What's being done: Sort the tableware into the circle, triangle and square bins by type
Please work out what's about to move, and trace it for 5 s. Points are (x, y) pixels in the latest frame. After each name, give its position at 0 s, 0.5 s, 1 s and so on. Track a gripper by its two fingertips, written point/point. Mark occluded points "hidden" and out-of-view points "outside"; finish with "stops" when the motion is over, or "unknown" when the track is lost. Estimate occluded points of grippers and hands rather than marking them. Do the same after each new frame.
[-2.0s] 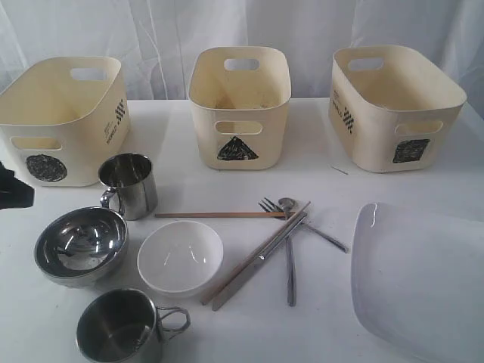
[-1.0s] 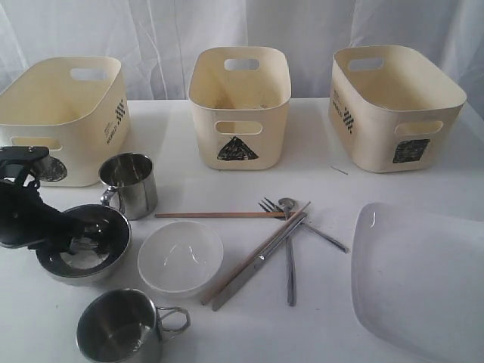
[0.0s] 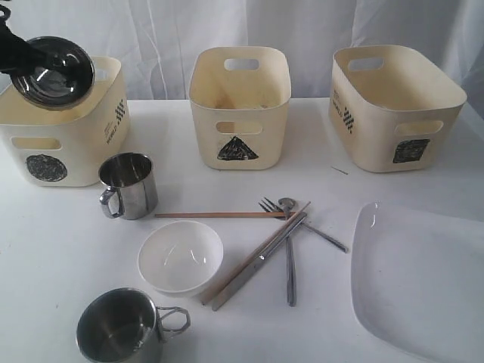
steel bowl: (53, 73) (56, 126) (56, 126) (56, 126) (56, 126) hidden (56, 126) (60, 129) stops
steel mug: (129, 187) (129, 187) (129, 187) (129, 187) (129, 187) (130, 187) (128, 169) (91, 108) (42, 84) (59, 114) (58, 116)
robot's left gripper: (25, 64)/(37, 65) (17, 44)/(38, 43) (62, 127)/(82, 129) (79, 159)/(110, 157) (85, 164)/(114, 161) (104, 173)/(131, 170) (114, 173)/(120, 173) (53, 35)/(61, 37) (20, 74)/(26, 74) (26, 82)/(32, 82) (4, 68)/(20, 66)

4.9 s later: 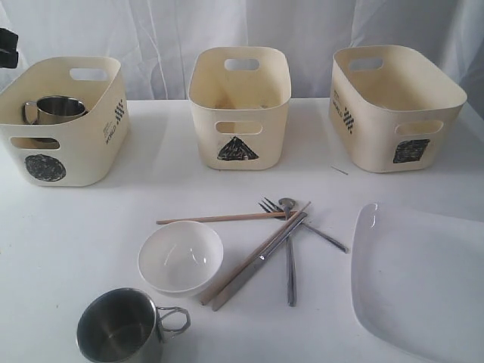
steel mug: (123, 332) (123, 332) (123, 332) (123, 332) (123, 332) (115, 334) (104, 280) (34, 97) (53, 101) (59, 121) (58, 123)
robot's left gripper: (2, 55)/(16, 54) (10, 168)/(42, 167) (37, 257)/(69, 262) (51, 260)/(81, 266) (77, 288)/(105, 300) (82, 299)/(109, 314) (95, 279)/(100, 282) outside (20, 69)/(45, 73) (39, 33)/(67, 35) (99, 169)/(136, 175)

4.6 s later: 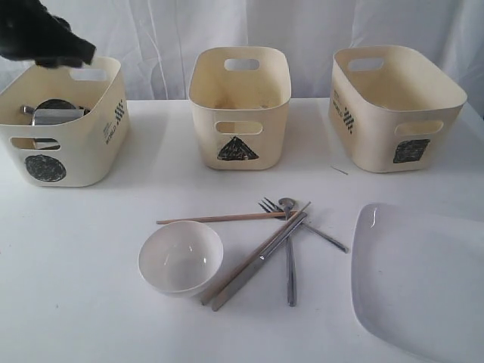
white bowl: (181, 258) (181, 258) (181, 258) (173, 257) (92, 114) (59, 46) (82, 73) (85, 84) stops
robot's left gripper: (60, 54)/(88, 58) (101, 182)/(139, 187) (138, 210)/(174, 217) (142, 247)/(172, 254) (44, 27)/(52, 29) (37, 58)/(43, 58) (28, 36)/(48, 36) (18, 31)/(31, 31) outside outside outside

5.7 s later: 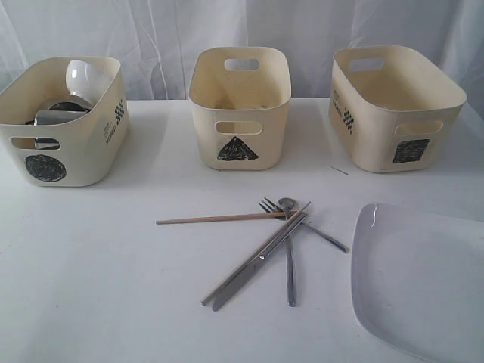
wooden chopstick: (256, 253) (256, 253) (256, 253) (256, 253) (256, 253) (256, 253) (256, 253) (257, 255) (261, 265) (254, 225) (257, 140)
steel table knife: (260, 261) (260, 261) (260, 261) (260, 261) (260, 261) (260, 261) (260, 261) (260, 263) (262, 274) (252, 231) (252, 144)
steel spoon: (290, 250) (290, 250) (290, 250) (290, 250) (290, 250) (290, 250) (290, 250) (288, 249) (278, 244) stops
robot's right gripper: outside outside outside outside (319, 179)/(356, 176) (248, 241)/(285, 253) (242, 225)/(278, 236) (254, 244)/(273, 249) (257, 251)/(265, 252) (249, 220)/(257, 220) (246, 113)/(254, 116)

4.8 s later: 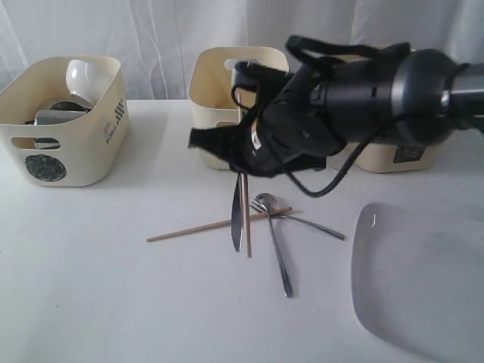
wooden chopstick: (245, 180) (276, 79) (278, 58) (263, 81) (236, 119) stops
steel table knife: (239, 184) (271, 85) (272, 64) (257, 93) (237, 125) (237, 125) hidden hidden (237, 125) stops
robot's right gripper: (233, 160)/(241, 161) (267, 59)/(274, 63) (260, 19)/(266, 23) (260, 37)/(274, 41) (267, 58)/(283, 52) (250, 164)/(253, 146) (236, 208)/(237, 174) (247, 232)/(268, 208) (253, 236)/(283, 225) (251, 237)/(281, 228) (249, 232)/(278, 226)

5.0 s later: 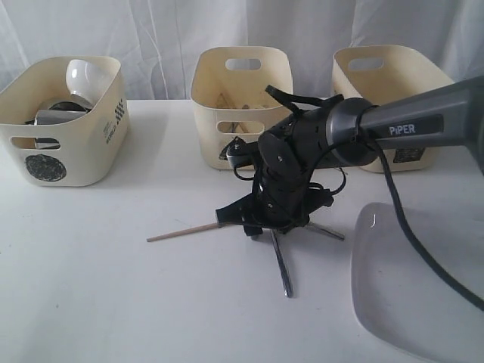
wooden chopstick: (220, 225) (219, 231) (219, 231) (219, 231) (219, 231) (219, 231) (219, 231) (219, 231) (221, 234) (215, 250) (239, 137)
steel spoon: (275, 243) (274, 247) (270, 199) (279, 83) (258, 60) (244, 125) hidden hidden hidden hidden hidden
robot's right gripper: (249, 232)/(278, 226) (259, 228)/(262, 227) (255, 175)/(258, 175) (282, 47)/(285, 49) (253, 42)/(258, 43) (255, 88)/(272, 78) (240, 202)/(241, 169) (236, 235)/(231, 203) (238, 240)/(235, 220) (220, 251)/(222, 248) (240, 145)/(244, 145)

